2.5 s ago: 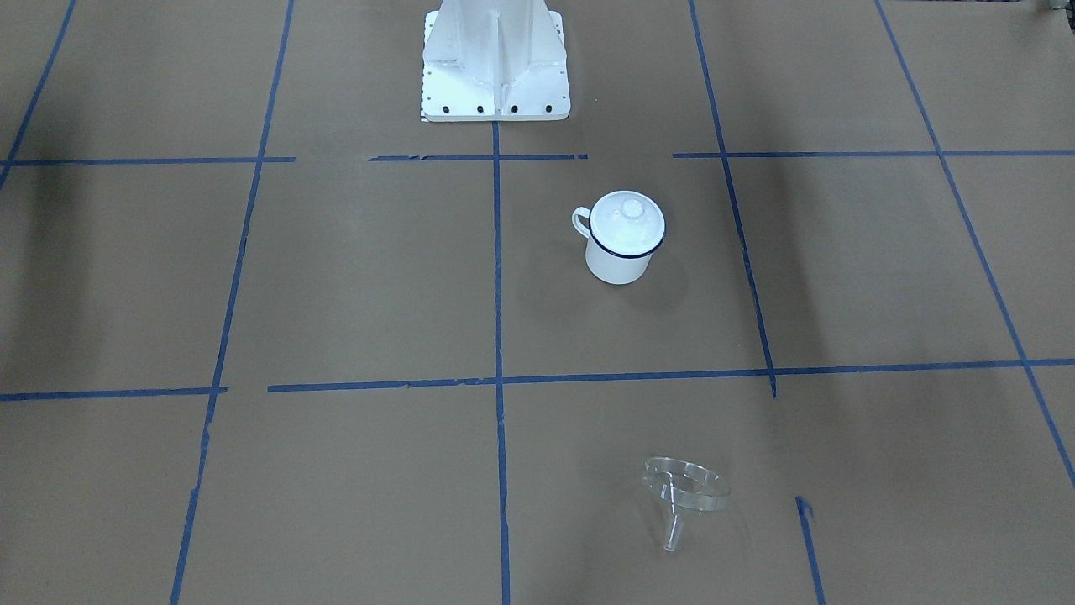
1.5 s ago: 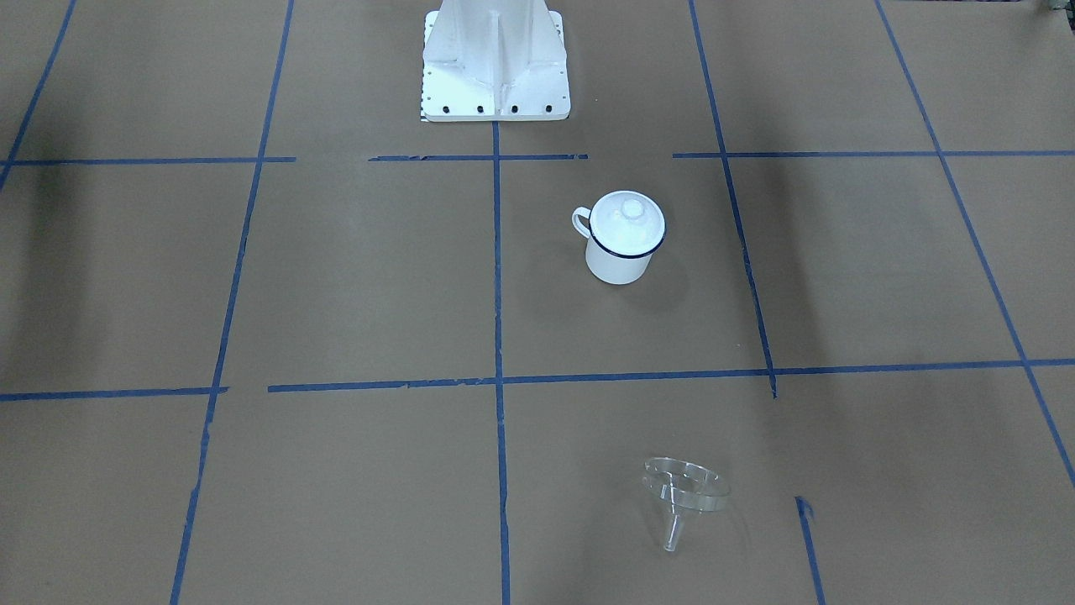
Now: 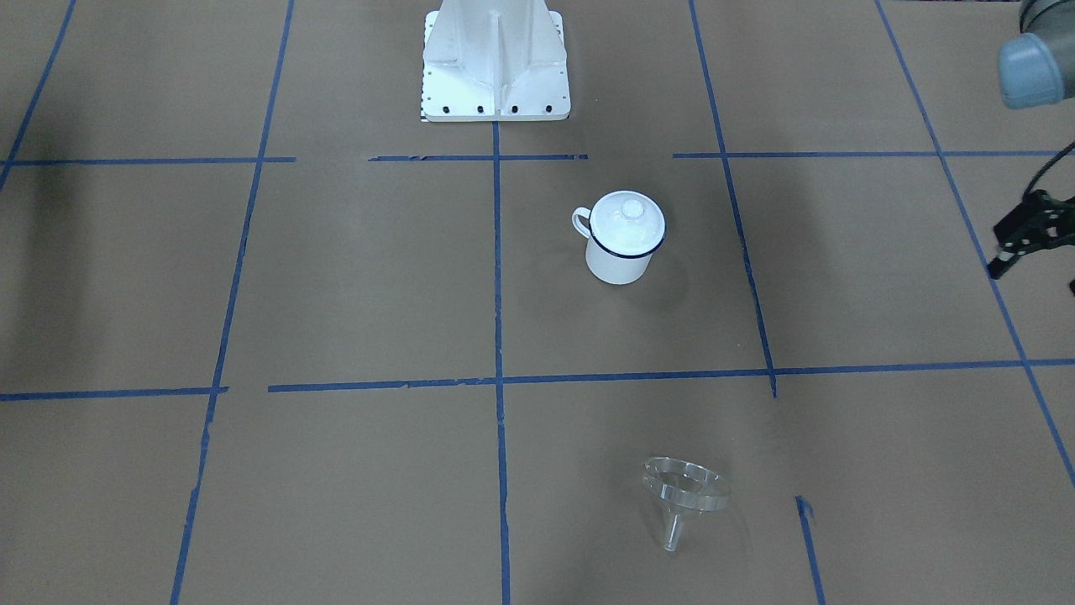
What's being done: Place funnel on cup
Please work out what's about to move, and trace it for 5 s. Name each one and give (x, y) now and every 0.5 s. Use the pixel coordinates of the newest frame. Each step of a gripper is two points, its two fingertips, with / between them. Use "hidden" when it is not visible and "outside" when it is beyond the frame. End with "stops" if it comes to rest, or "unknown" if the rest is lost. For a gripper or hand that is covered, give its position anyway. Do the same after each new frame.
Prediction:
white round lid: (627, 220) (627, 220) (627, 220) (627, 220) (627, 220) (627, 220) (627, 220) (646, 216) (675, 210) (690, 217) (701, 228)
robot's left gripper: outside/(1002, 273) (857, 259)/(793, 255) (724, 231)/(662, 237) (670, 207)/(612, 213) (652, 208)/(614, 212) (652, 209)/(614, 213) (653, 211)/(615, 215) (646, 213)/(624, 215) (684, 203)/(661, 203) (735, 186)/(712, 186) (734, 213)/(714, 212)

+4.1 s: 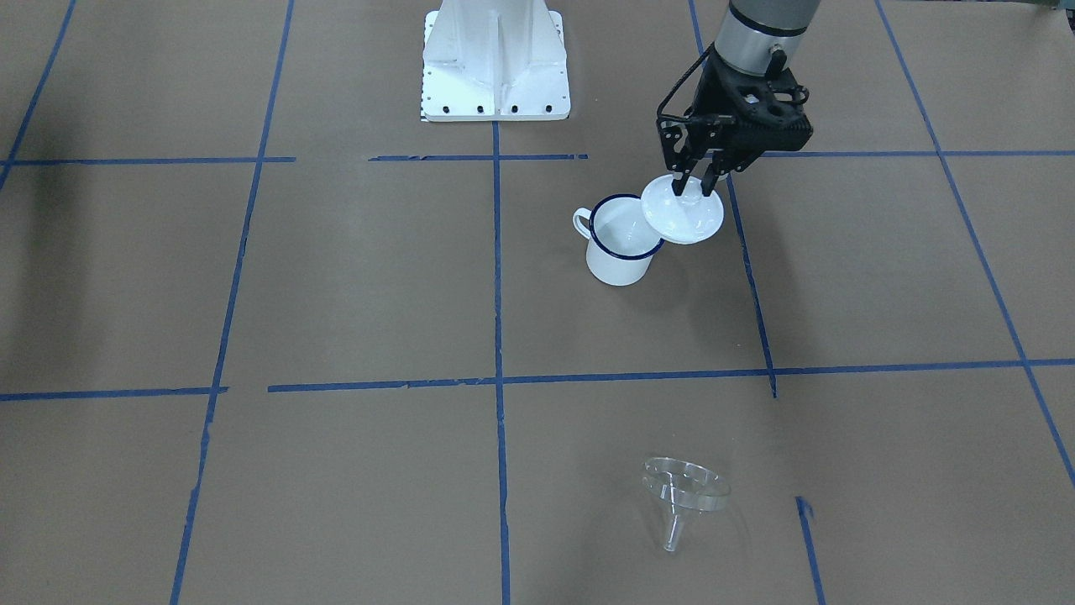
white round lid: (682, 208) (693, 219) (704, 230) (711, 239) stops
robot's left gripper: (702, 195)/(678, 195) (739, 188)/(717, 187) (731, 221)/(712, 220) (728, 229)/(709, 229) (736, 228)/(699, 227) (758, 255)/(710, 264) (731, 344)/(709, 366) (690, 429)/(683, 461) (681, 468)/(678, 503) (708, 498)/(708, 521) (707, 511)/(706, 515)

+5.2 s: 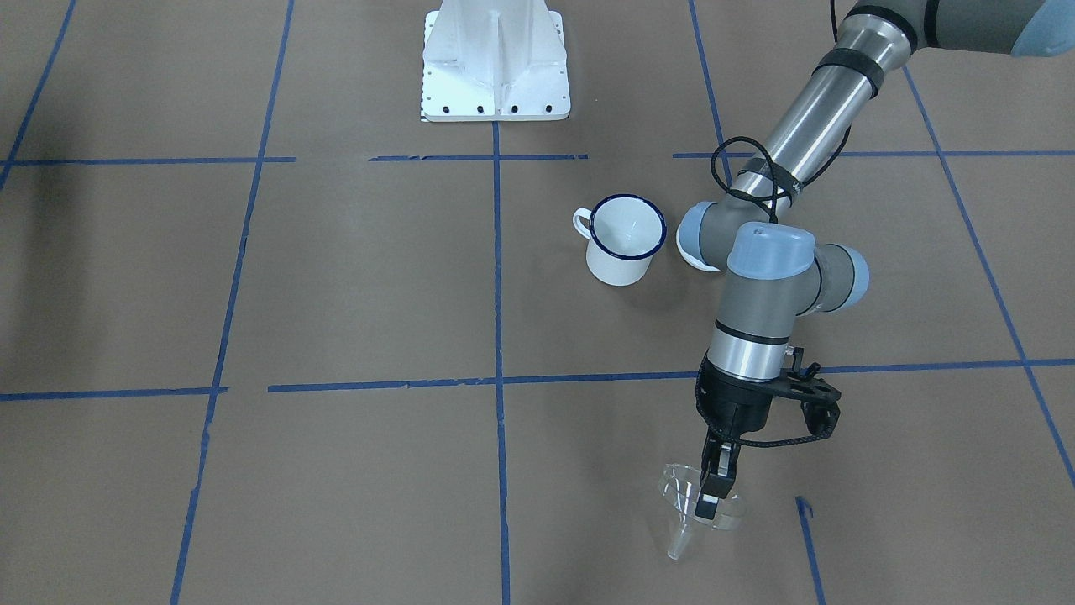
clear funnel: (695, 504) (675, 422) (657, 337) (665, 210) (653, 213) (640, 220) (630, 225) stops
robot's left gripper: (700, 512)/(700, 513) (663, 465)/(663, 467) (651, 321)/(649, 322) (629, 218)/(627, 220) (609, 213)/(607, 214) (606, 237)/(604, 239) (604, 238)/(603, 239) (607, 234)/(595, 242) (667, 214)/(612, 236) (852, 263)/(780, 259) outside/(1038, 224)

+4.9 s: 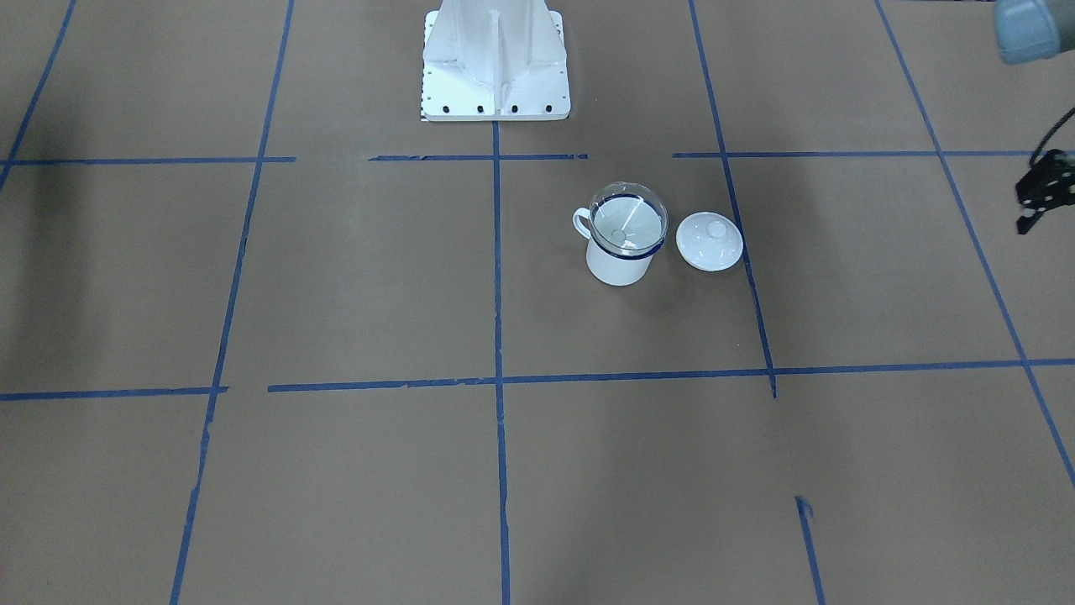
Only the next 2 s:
robot's left gripper: outside/(1017, 231) outside outside stops

